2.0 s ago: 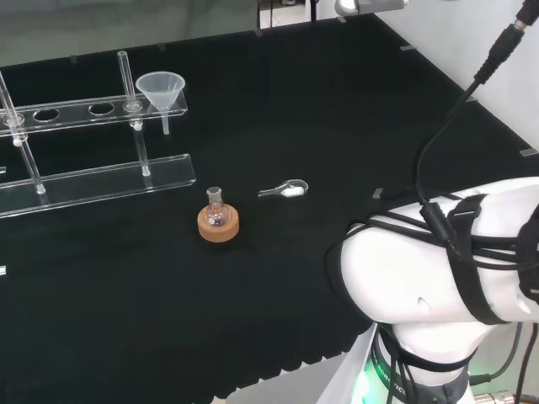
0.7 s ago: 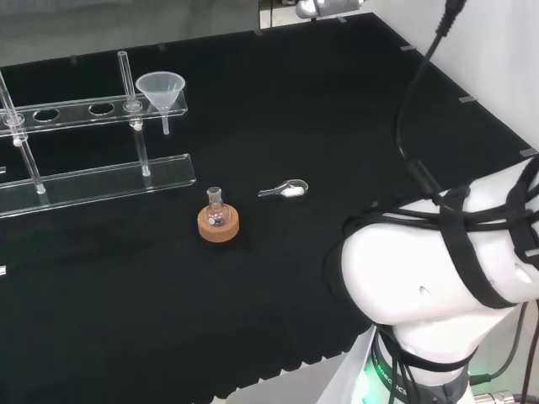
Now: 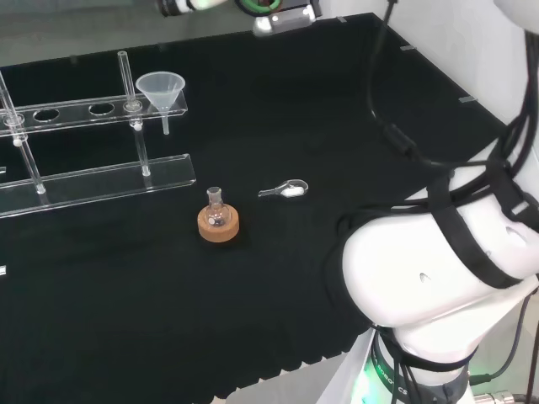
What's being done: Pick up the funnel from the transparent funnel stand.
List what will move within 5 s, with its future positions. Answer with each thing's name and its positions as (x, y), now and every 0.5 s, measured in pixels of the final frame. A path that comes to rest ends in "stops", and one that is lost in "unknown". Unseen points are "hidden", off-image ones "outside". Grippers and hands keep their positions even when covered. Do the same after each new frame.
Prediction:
robot's hand: outside outside (118, 2) (117, 6) (114, 21) (118, 33) (121, 48) (121, 59) (122, 67) (129, 76) (130, 84)

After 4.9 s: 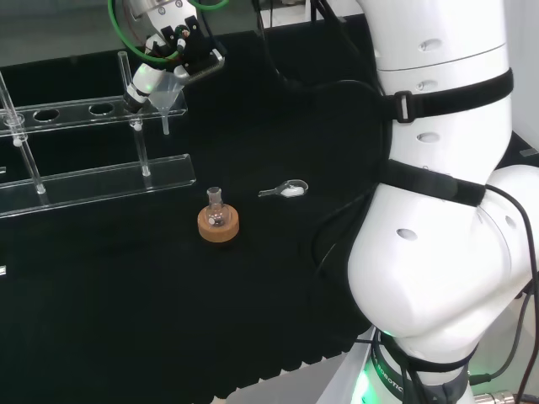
robot's hand: (130, 83) (133, 84) (135, 84) (134, 85) (130, 83) (133, 89) (135, 88) (140, 89) (142, 90) (144, 95) (142, 96)

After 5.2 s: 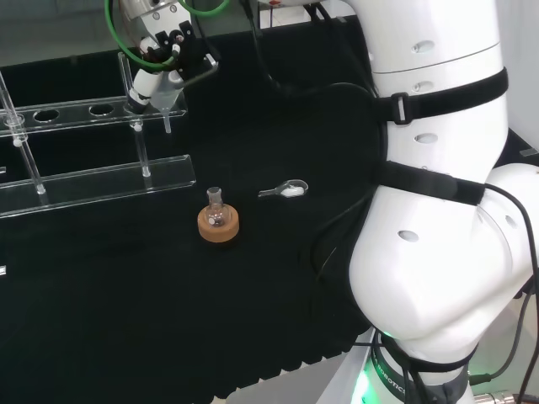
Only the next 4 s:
translucent plastic funnel: (159, 93) (161, 93) (161, 95) (162, 93) (162, 89) (162, 84) (162, 73) (161, 58) (161, 49)
robot's hand: (144, 94) (150, 95) (148, 90) (155, 94) (155, 94) (152, 87) (159, 77) (156, 55) (156, 34)

